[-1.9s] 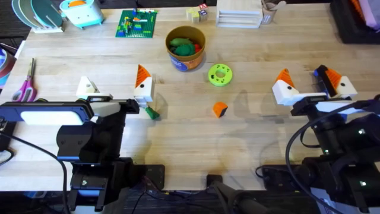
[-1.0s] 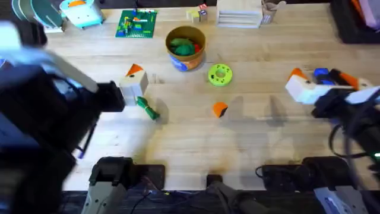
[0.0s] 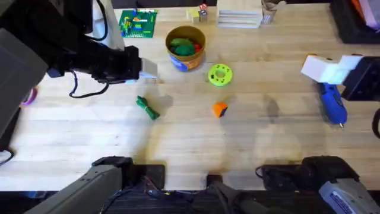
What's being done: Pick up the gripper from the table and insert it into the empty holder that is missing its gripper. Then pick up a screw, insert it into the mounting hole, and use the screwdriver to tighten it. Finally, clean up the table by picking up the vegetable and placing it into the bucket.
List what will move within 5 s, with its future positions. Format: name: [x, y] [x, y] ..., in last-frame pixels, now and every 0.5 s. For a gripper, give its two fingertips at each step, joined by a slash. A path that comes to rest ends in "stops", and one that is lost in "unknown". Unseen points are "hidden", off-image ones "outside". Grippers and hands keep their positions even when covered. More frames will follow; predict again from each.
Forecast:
left gripper: [123, 56]/[153, 67] [148, 9]/[183, 16] outside outside [160, 64]/[211, 100] [161, 71]/[210, 105] [162, 78]/[208, 111] stops
right gripper: [309, 55]/[337, 58] [309, 55]/[337, 58] [309, 55]/[337, 58] [309, 55]/[337, 58] [309, 55]/[337, 58] [309, 55]/[337, 58] [309, 55]/[337, 58] [309, 55]/[337, 58] [300, 63]/[329, 64] [270, 87]/[300, 79] [230, 106]/[258, 91]

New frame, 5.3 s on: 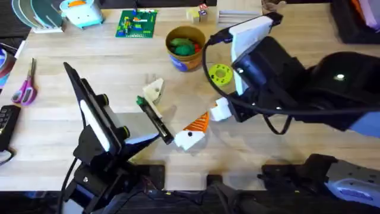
orange gripper finger with black pad: hidden hidden hidden [220, 110] [226, 95] [219, 75] [193, 87] [183, 95] [174, 92] [168, 94] [167, 94]
right gripper: [211, 111]/[235, 94] [213, 113]/[233, 100] [214, 113]/[230, 103] [216, 113]/[227, 106] [223, 97]/[230, 94] [218, 72]/[221, 77] [196, 79]/[200, 88] [187, 86]/[193, 96] [178, 83]/[183, 93] [170, 85]/[176, 95] [167, 84]/[173, 94]

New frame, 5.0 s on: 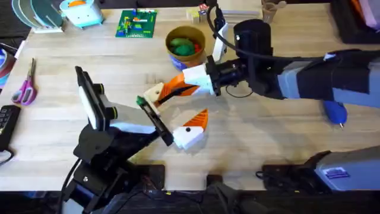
left gripper: [163, 83]/[207, 108] [163, 83]/[207, 107] [180, 84]/[207, 106] [184, 84]/[207, 107] stops
right gripper: [167, 84]/[173, 94] [168, 83]/[175, 95] [167, 83]/[177, 95] [183, 62]/[192, 74] [204, 37]/[210, 49] [215, 30]/[221, 39] [209, 52]/[220, 52] [204, 74]/[220, 65] [205, 79]/[219, 69] [207, 80]/[219, 70] [209, 80]/[218, 72]

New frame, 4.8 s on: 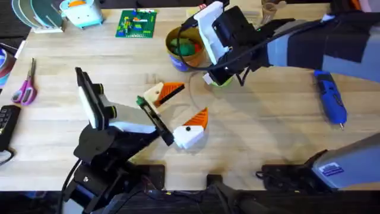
lime green screw holder disc: [220, 75] [220, 75] [221, 60] [224, 70] [223, 78] [222, 78] [224, 78] [225, 77] stops
right gripper: [208, 80]/[219, 71] [210, 78]/[216, 74] [211, 63]/[216, 59] [214, 73]/[219, 69] [212, 81]/[218, 77] [212, 82]/[218, 77] [211, 82]/[219, 75] [210, 83]/[221, 74] [211, 82]/[223, 73] [212, 82]/[224, 73] [214, 81]/[224, 74]

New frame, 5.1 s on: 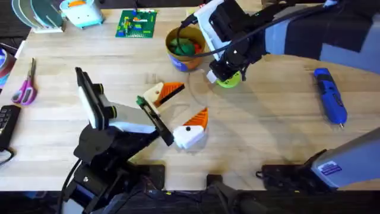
right gripper: [214, 81]/[223, 74] [216, 79]/[222, 74] [217, 78]/[220, 75] [217, 69]/[221, 66] [196, 59]/[199, 56] [181, 75]/[184, 72] [165, 91]/[169, 88] [160, 92]/[164, 89] [158, 92]/[162, 90] [157, 94]/[161, 91] [162, 97]/[170, 88]

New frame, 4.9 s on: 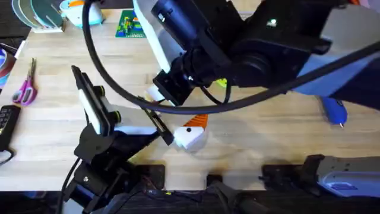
blue electric screwdriver: [331, 97] [331, 97] [331, 97] hidden hidden hidden [331, 97] [331, 97] [331, 97] [330, 99] [323, 95]
left gripper: [184, 85]/[208, 109] [188, 89]/[204, 104] [191, 92]/[199, 99] [195, 95]/[196, 96] stops
right gripper: [155, 95]/[161, 90] [189, 104]/[203, 81] [222, 110]/[243, 74] [249, 107]/[275, 75] [279, 98]/[302, 76] [310, 89]/[328, 77] [322, 84]/[341, 79] [309, 85]/[334, 82] [313, 86]/[333, 83] [315, 86]/[332, 83] [311, 82]/[328, 80]

